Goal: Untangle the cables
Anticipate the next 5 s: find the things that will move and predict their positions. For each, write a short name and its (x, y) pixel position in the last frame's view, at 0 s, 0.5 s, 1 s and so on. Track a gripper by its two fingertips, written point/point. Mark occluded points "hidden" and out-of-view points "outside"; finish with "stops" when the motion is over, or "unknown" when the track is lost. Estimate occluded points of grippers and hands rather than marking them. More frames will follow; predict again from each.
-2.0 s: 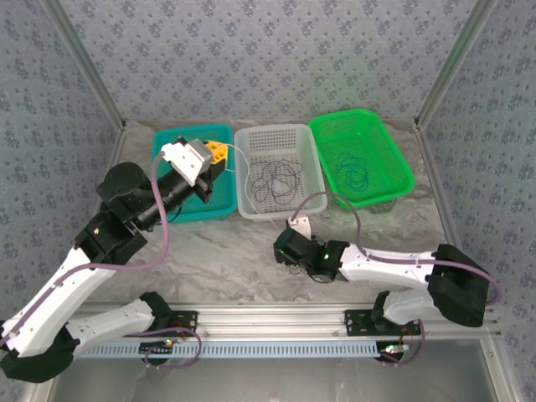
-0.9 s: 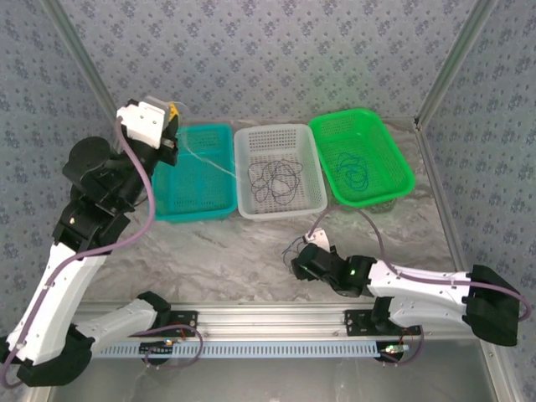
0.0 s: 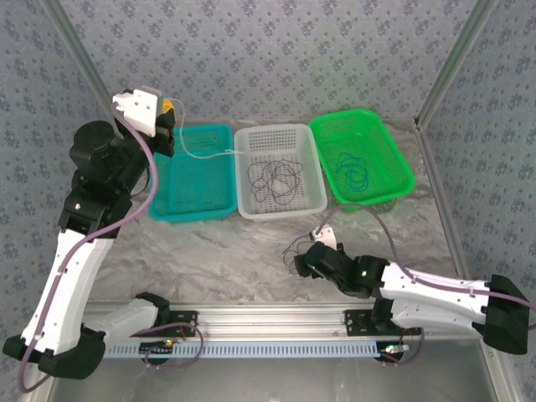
white cable: (198, 146) (190, 149) (189, 154) (188, 170) (195, 183) stops
dark purple cable: (301, 257) (301, 257) (301, 257) (301, 257) (301, 257) (301, 257) (301, 257) (301, 257) (301, 257) (303, 257) (318, 252)
robot's left gripper: (167, 102)/(169, 103) (174, 100)/(176, 100) (164, 102)/(166, 102) (175, 129)/(175, 128) (185, 151)/(187, 150) (181, 172)/(199, 163) (196, 182)/(223, 181) (227, 216)/(248, 225) (231, 217)/(253, 228) stops
robot's right gripper: (300, 256)/(325, 249) (307, 250)/(333, 244) (329, 241)/(356, 242) (328, 242)/(355, 243) (328, 244)/(355, 245) (322, 248)/(346, 248) (310, 247)/(331, 244) (318, 245)/(338, 246) (314, 253)/(328, 255) (315, 255)/(321, 256) (338, 242)/(339, 243)

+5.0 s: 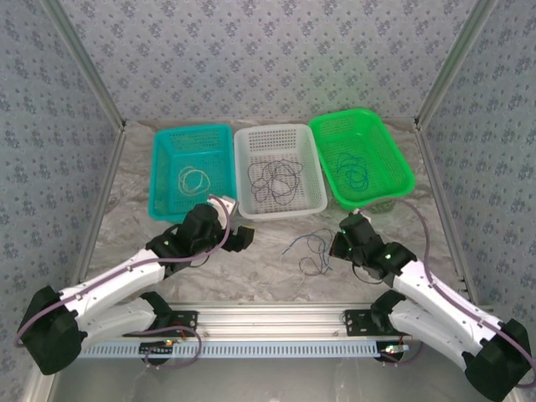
dark purple cable: (317, 253) (322, 241) (313, 240) (310, 238) (309, 236) (310, 235) (312, 233) (311, 231) (309, 229) (311, 232) (311, 236)
white cable: (317, 258) (317, 256) (319, 255) (319, 255) (318, 254) (319, 252) (319, 250) (319, 248) (318, 247) (320, 250) (321, 253)
robot's left gripper: (228, 219)/(251, 229) (245, 222)/(266, 235) (278, 227)/(294, 241) (293, 223)/(302, 229) (281, 224)/(284, 225) (266, 221)/(268, 222) (271, 226)/(285, 233) (286, 229)/(301, 238) (296, 217)/(306, 221) (293, 215)/(294, 216) (281, 209)/(281, 209)
robot's right gripper: (336, 242)/(337, 242) (337, 230)/(338, 230) (323, 223)/(324, 223) (316, 222)/(317, 222) (325, 218)/(326, 218) (329, 219)/(330, 219) (328, 217)/(329, 217) (325, 212)/(325, 211) (320, 212)/(321, 212) (325, 219)/(326, 219) (326, 223)/(327, 223)

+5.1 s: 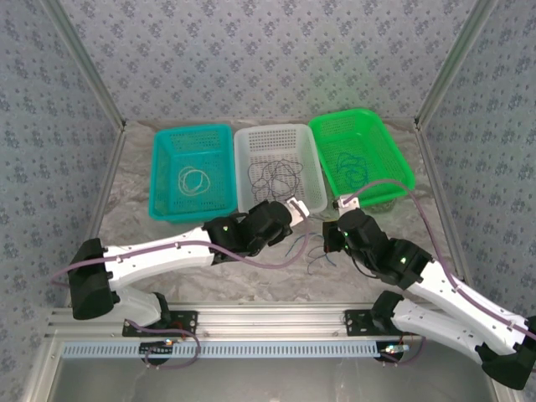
dark purple cable: (310, 237) (294, 237) (294, 234) (301, 229) (300, 224) (304, 213) (301, 201) (299, 196) (274, 180) (256, 167) (255, 163)
robot's left gripper: (281, 209)/(282, 209) (292, 199)/(292, 200) (295, 198)/(295, 199) (299, 197)/(299, 198) (299, 194)/(299, 194) (291, 184)/(291, 185) (277, 156)/(277, 156) (268, 143)/(268, 143) (231, 120)/(232, 121) (203, 112)/(203, 112) (202, 111)/(203, 112)
robot's right gripper: (326, 223)/(327, 223) (309, 228)/(331, 224) (296, 229)/(319, 222) (297, 230)/(321, 222) (291, 222)/(312, 214) (301, 233)/(311, 230) (320, 252)/(331, 251) (334, 254)/(345, 255) (342, 256)/(345, 257) stops

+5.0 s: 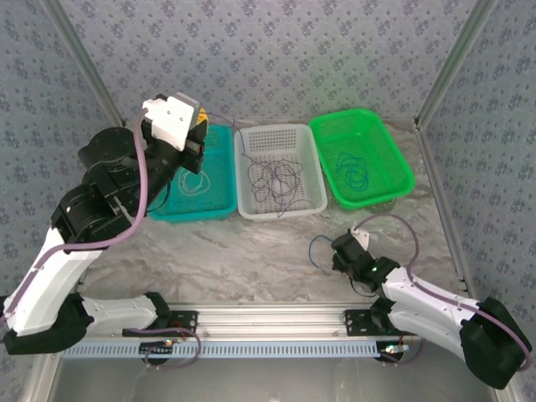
dark purple cable: (255, 163) (246, 136) (268, 141) (263, 149) (264, 162) (271, 178) (272, 178) stops
blue cable: (322, 250) (322, 250) (322, 250) (322, 250) (322, 250) (322, 250) (320, 246) (319, 242) stops
white cable: hidden hidden hidden hidden hidden hidden hidden hidden (320, 220) (317, 213) (313, 207)
robot's left gripper: (202, 111)/(202, 112) (239, 108)/(239, 109) (242, 100)/(242, 100) (258, 121)/(258, 121) (263, 117)/(263, 117) (258, 138)/(273, 142) (254, 156)/(280, 167) (252, 187)/(275, 199) (267, 201)/(287, 216) (260, 209)/(280, 224) (269, 214)/(287, 229)
robot's right gripper: (340, 254)/(344, 255) (338, 253)/(343, 254) (337, 252)/(341, 253) (336, 250)/(340, 251) (336, 251)/(340, 252) (335, 251)/(342, 253) (339, 248)/(341, 249) (327, 225)/(328, 225) (320, 209)/(321, 209) (319, 198)/(320, 198) (314, 188)/(314, 188)

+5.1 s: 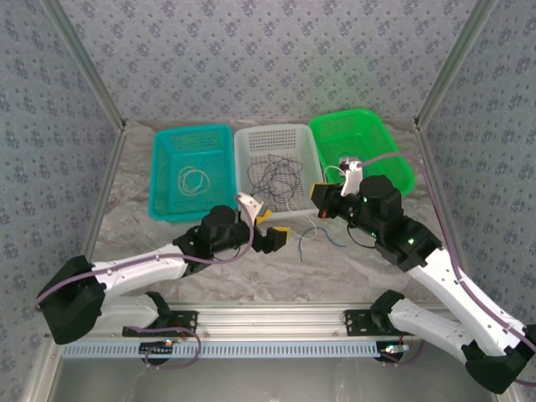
white cable: (312, 205) (312, 203) (311, 201) (299, 197) (287, 194) (275, 190) (270, 179) (261, 167) (244, 165) (226, 166) (216, 161)
robot's left gripper: (272, 214)/(289, 229) (280, 215)/(295, 229) (284, 214)/(284, 214) (212, 187)/(212, 187) (190, 177)/(190, 177) (188, 149)/(188, 149) (181, 108)/(181, 108) (192, 119)/(192, 119) (211, 149)/(211, 149) (179, 108)/(179, 108) (171, 74)/(171, 74)
robot's right gripper: (312, 186)/(313, 186) (307, 182)/(308, 182) (320, 180)/(321, 180) (341, 191)/(342, 191) (342, 198)/(343, 198) (332, 199)/(336, 201) (319, 200)/(341, 208) (342, 192)/(360, 205) (338, 181)/(351, 195) (339, 193)/(355, 206) (336, 213)/(354, 224)

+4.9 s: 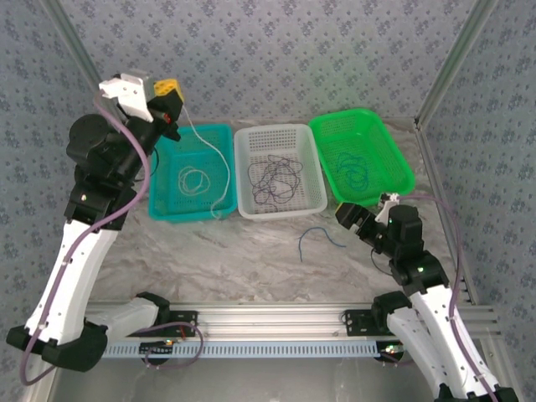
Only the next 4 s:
white cable: (216, 165) (214, 145) (198, 136) (196, 168) (190, 190) stops
white cable: (296, 263) (296, 263) (296, 263) (296, 263) hidden hidden (264, 258) (273, 247) (277, 234)
robot's left gripper: (175, 82)/(175, 82) (154, 50)/(154, 50) (145, 47)/(145, 47) (147, 111)/(148, 111) (138, 152)/(164, 140) (154, 165)/(183, 156) (174, 179)/(202, 175) (220, 205)/(239, 211) (250, 226)/(261, 230)
robot's right gripper: (338, 208)/(356, 220) (324, 228)/(343, 237) (315, 237)/(334, 242) (293, 253)/(311, 252) (271, 272)/(284, 268) (271, 274)/(281, 271) (275, 259)/(275, 259) (293, 242)/(294, 241) (295, 228)/(296, 228)

